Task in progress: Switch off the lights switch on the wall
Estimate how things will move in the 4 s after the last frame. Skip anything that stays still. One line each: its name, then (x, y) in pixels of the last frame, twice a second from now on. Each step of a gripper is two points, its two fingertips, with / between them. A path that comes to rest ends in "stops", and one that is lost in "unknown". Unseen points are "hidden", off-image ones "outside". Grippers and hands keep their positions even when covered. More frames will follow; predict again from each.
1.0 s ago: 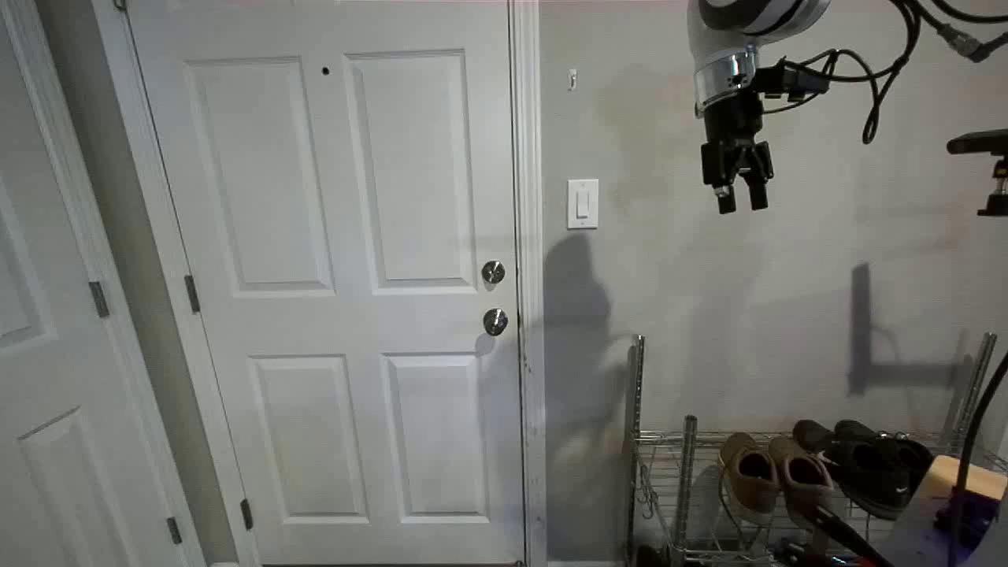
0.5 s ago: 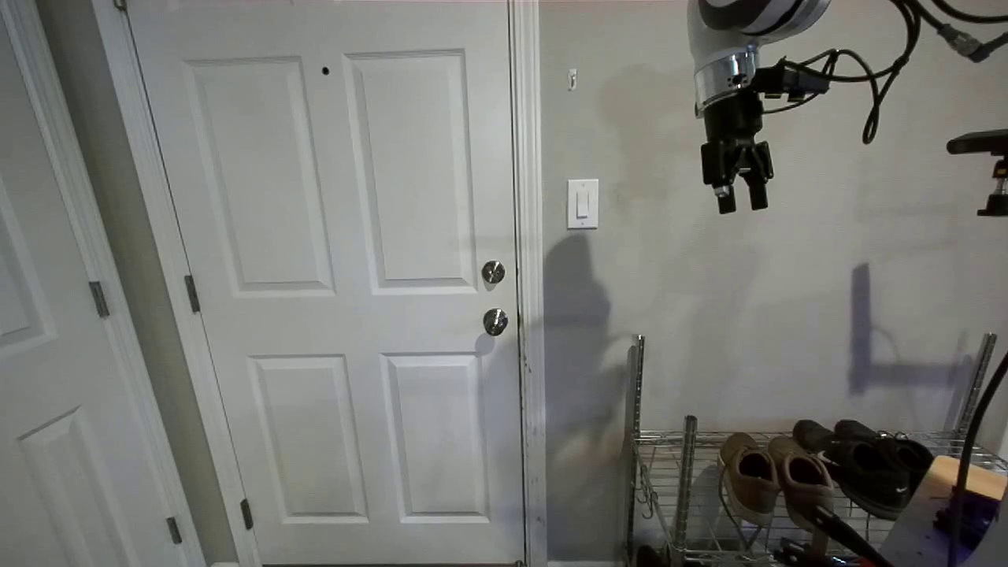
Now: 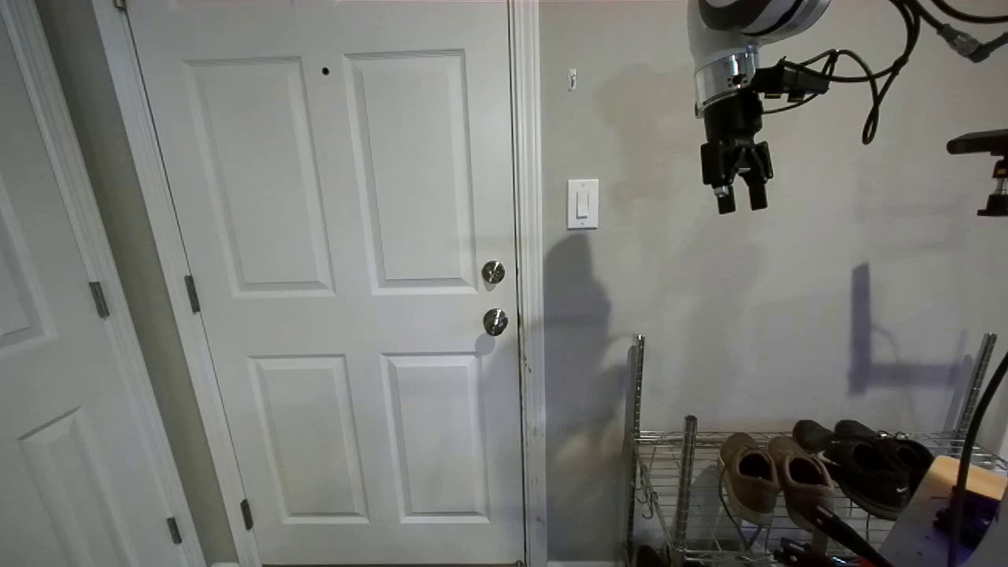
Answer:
black robot gripper: (728, 211)/(759, 208) (706, 230)/(727, 225) (664, 250)/(673, 248) (638, 244)/(641, 242) (620, 239)/(623, 237) (602, 234)/(605, 232) (588, 228)/(591, 226) (584, 220)/(587, 218) (582, 215)/(585, 215)

